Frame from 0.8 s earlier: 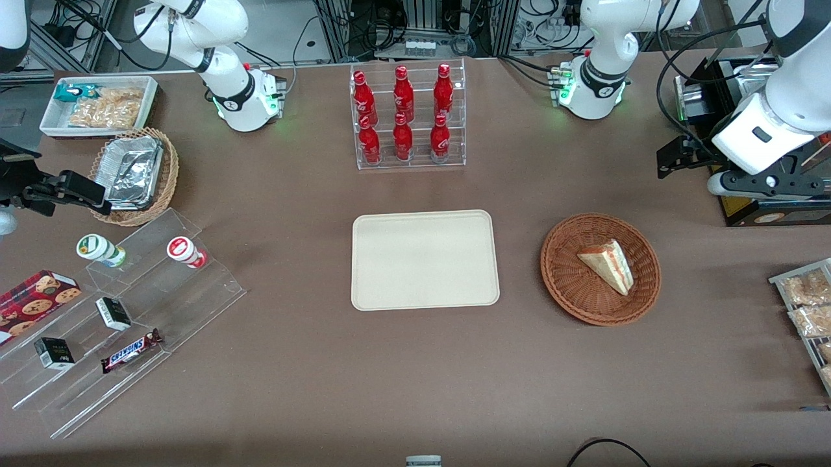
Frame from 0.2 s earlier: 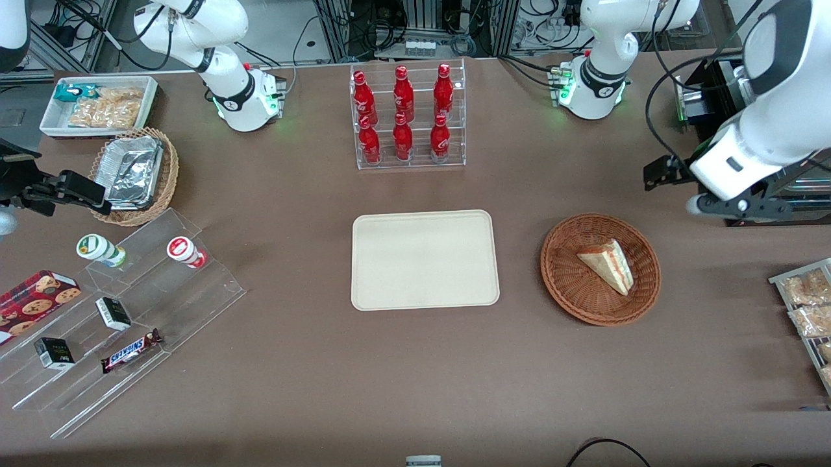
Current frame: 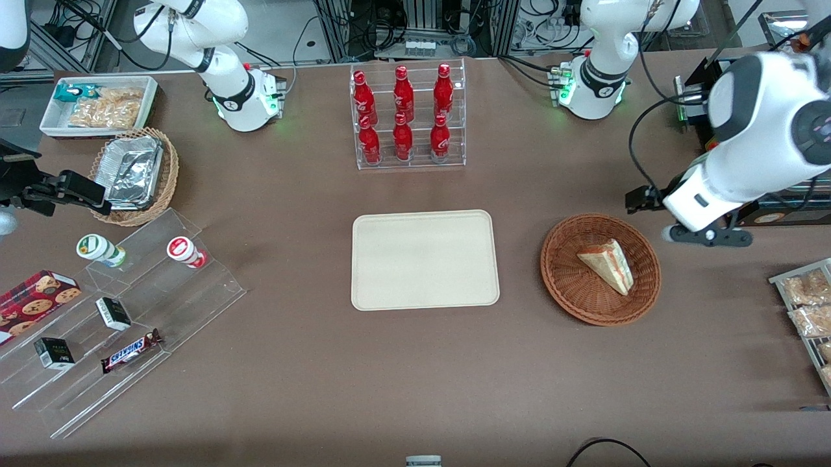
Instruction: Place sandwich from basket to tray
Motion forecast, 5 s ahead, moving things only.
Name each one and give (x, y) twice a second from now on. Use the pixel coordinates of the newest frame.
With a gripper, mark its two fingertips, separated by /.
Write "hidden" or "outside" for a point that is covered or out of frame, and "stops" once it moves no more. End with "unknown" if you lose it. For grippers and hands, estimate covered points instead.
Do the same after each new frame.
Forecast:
triangular sandwich: (608, 265) (608, 265) (608, 265) (608, 265) (608, 265) (606, 264) (582, 261) (501, 268) (440, 267) (432, 265) (429, 263)
gripper: (631, 210)/(676, 213) (606, 230)/(644, 232) (603, 245)/(634, 230) (603, 261)/(623, 236) (597, 266)/(614, 244) (603, 257)/(612, 248) (579, 247)/(585, 244) (490, 251)/(497, 250) (436, 249)/(442, 248) (431, 251)/(436, 251) (426, 246)/(433, 245)

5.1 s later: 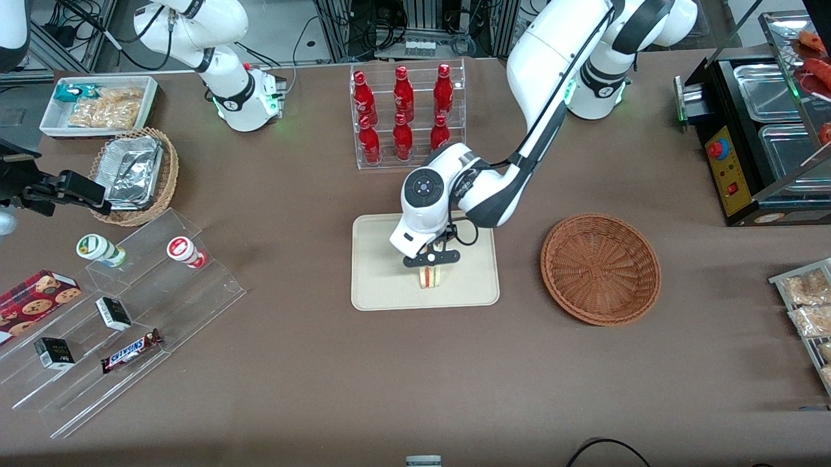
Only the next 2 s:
gripper: (424, 246)/(435, 244) (414, 243)/(449, 238) (496, 248)/(535, 234) (581, 228)/(624, 218) (637, 191)/(685, 189)

